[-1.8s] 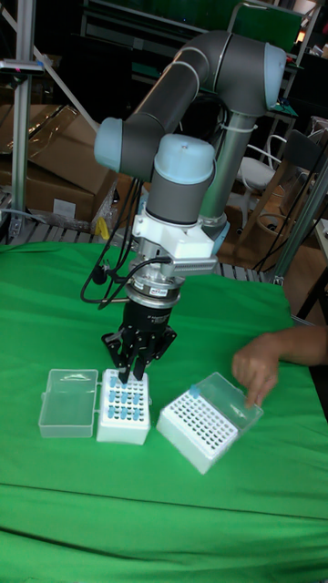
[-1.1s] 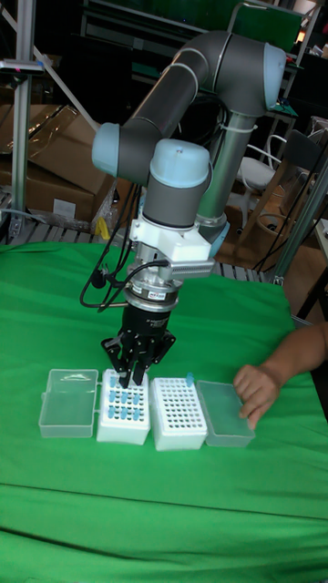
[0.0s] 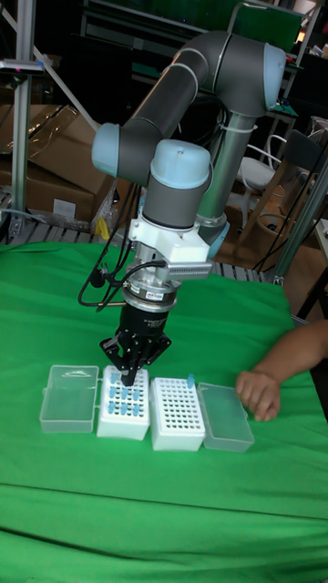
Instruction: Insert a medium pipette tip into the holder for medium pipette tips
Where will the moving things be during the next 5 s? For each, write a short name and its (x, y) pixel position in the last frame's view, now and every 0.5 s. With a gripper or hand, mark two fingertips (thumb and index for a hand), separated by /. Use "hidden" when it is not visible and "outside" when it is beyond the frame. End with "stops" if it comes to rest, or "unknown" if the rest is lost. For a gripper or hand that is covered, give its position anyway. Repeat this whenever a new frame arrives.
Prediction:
blue pipette tip: hidden hidden hidden (125, 381) (125, 382) (125, 382) (130, 376) (139, 365) (146, 357) (162, 365) (178, 374)
black two-finger gripper: (126, 385)/(131, 384) (125, 382)/(133, 380) (123, 380)/(135, 377) (122, 378)/(136, 375) (124, 379)/(134, 376) (125, 379)/(132, 378) (131, 372)/(138, 371) (140, 360)/(147, 359) (148, 350)/(155, 350) (164, 359)/(171, 358) (181, 367)/(187, 367)
human hand: (268, 419)/(258, 420) (227, 402)/(214, 399) (185, 384)/(170, 378) (160, 373)/(144, 366) (158, 369)/(143, 366) (156, 366)/(143, 367) (179, 374)/(164, 376) (218, 389)/(200, 389) (250, 401)/(228, 400) (246, 402)/(229, 403) (242, 403)/(230, 405)

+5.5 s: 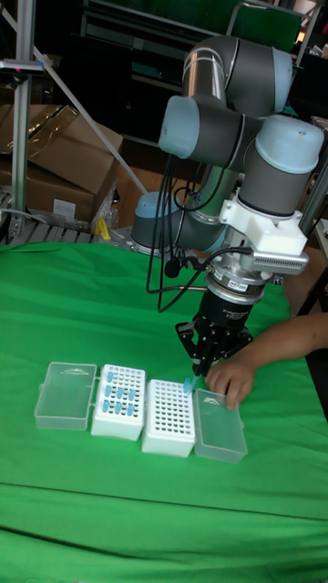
blue pipette tip: (194, 383) (192, 384) (191, 385) (190, 386) (189, 389) (188, 392) stops
black two-finger gripper: (197, 375)/(203, 376) (195, 376)/(202, 376) (194, 377)/(200, 377) (192, 378)/(199, 378) (181, 379)/(190, 379) (170, 381)/(181, 380) (159, 383)/(173, 381) (140, 373)/(158, 371) (121, 363)/(143, 361) (114, 364)/(135, 362) (109, 370)/(127, 369)

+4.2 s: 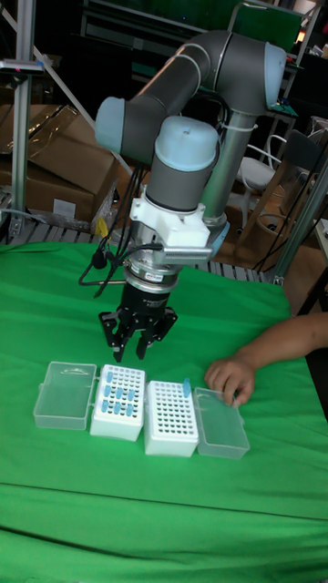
white pipette tip box with clear lid: (92, 400) (92, 400) (92, 400) (92, 400) (91, 399) (90, 398) (90, 397) (91, 397) (90, 396) (87, 396) (85, 396)
white pipette tip box with clear lid: (194, 421) (194, 420) (194, 419) (194, 418) (194, 418) (194, 418) (193, 417) (191, 417) (189, 416) (186, 417) (189, 421)
blue pipette tip: (186, 394) (186, 393) (186, 392) (186, 392) (186, 392) (186, 392) (185, 391) (184, 390) (183, 389) (180, 390) (181, 394)
blue pipette tip: (109, 379) (109, 379) (109, 379) (109, 378) (108, 378) (108, 377) (115, 373) (127, 367) (143, 366) (176, 385) (185, 393)
blue pipette tip: (131, 396) (131, 396) (131, 396) (131, 396) (130, 395) (130, 393) (130, 393) (130, 392) (129, 391) (125, 392) (124, 392)
black two-finger gripper: (117, 361)/(140, 359) (112, 367)/(132, 365) (106, 373)/(123, 371) (103, 376)/(118, 375) (105, 376)/(116, 375) (106, 375)/(114, 374) (114, 370)/(122, 369) (127, 362)/(135, 362) (145, 360)/(152, 359) (179, 379)/(187, 379) (187, 387)/(195, 387)

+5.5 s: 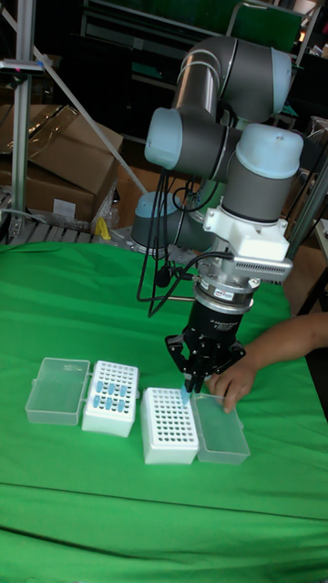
white pipette tip box with clear lid: (193, 426) (193, 427) (192, 427) (192, 428) (192, 428) (190, 426) (190, 423) (190, 421) (191, 420) stops
blue pipette tip: (184, 398) (183, 398) (183, 399) (182, 399) (182, 399) (182, 398) (182, 396) (183, 393) (184, 393) stops
black two-finger gripper: (189, 391)/(196, 391) (189, 392)/(196, 392) (189, 392)/(196, 392) (189, 392)/(196, 392) (187, 394)/(194, 394) (184, 391)/(197, 391) (163, 387)/(177, 386) (141, 383)/(154, 382) (128, 386)/(141, 385) (120, 390)/(133, 388) (120, 393)/(133, 391)

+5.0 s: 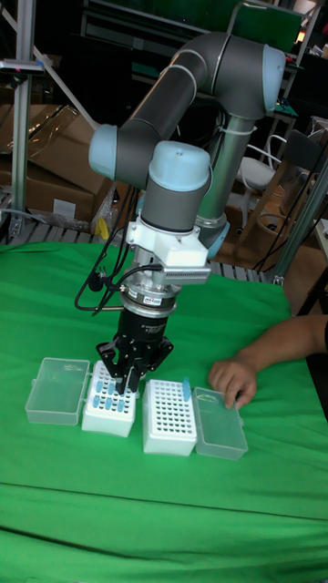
white pipette tip box with clear lid: (85, 396) (87, 394) (88, 392) (88, 388) (90, 389) (96, 395) (100, 399) (102, 401) (105, 402) stops
white pipette tip box with clear lid: (193, 420) (193, 420) (193, 420) (193, 420) (195, 420) (198, 422) (201, 424) (203, 429) (204, 434) (206, 435) (206, 438)
blue pipette tip: (186, 391) (186, 391) (186, 391) (186, 391) (188, 393) (190, 394) (192, 396) (194, 401) (197, 406) (197, 407) (198, 409)
blue pipette tip: (187, 397) (187, 397) (187, 397) (187, 397) (189, 398) (192, 400) (194, 402) (196, 407) (198, 412) (198, 413) (199, 415)
blue pipette tip: (123, 392) (123, 393) (123, 393) (121, 383) (128, 378) (140, 376) (153, 379) (181, 402) (208, 425) (210, 429) (208, 421)
black two-finger gripper: (120, 393)/(133, 391) (122, 395)/(132, 393) (123, 393)/(131, 392) (123, 380)/(131, 379) (131, 372)/(139, 372) (143, 368)/(151, 368) (156, 370)/(164, 370) (184, 392)/(192, 392) (212, 414)/(220, 415) (214, 418)/(222, 419) (212, 411)/(221, 412)
human hand: (238, 408)/(229, 408) (193, 390)/(166, 376) (148, 372)/(102, 345) (145, 368)/(98, 351) (140, 370)/(102, 360) (135, 375)/(112, 370) (142, 382)/(128, 380) (195, 401)/(184, 402) (247, 421)/(239, 425) stops

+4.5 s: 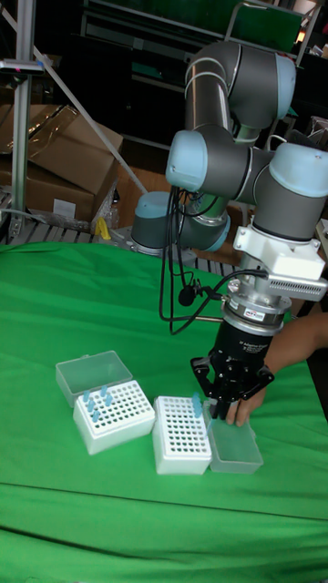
blue pipette tip: (210, 429) (208, 421) (207, 413) (205, 415) (202, 417) (199, 419) stops
black two-finger gripper: (214, 418)/(222, 419) (212, 411)/(221, 412) (211, 405)/(219, 406) (207, 405)/(217, 405) (203, 404)/(215, 405) (200, 404)/(213, 405) (167, 398)/(180, 398) (137, 393)/(150, 391) (113, 391)/(126, 388) (103, 393)/(116, 390) (101, 401)/(114, 398)

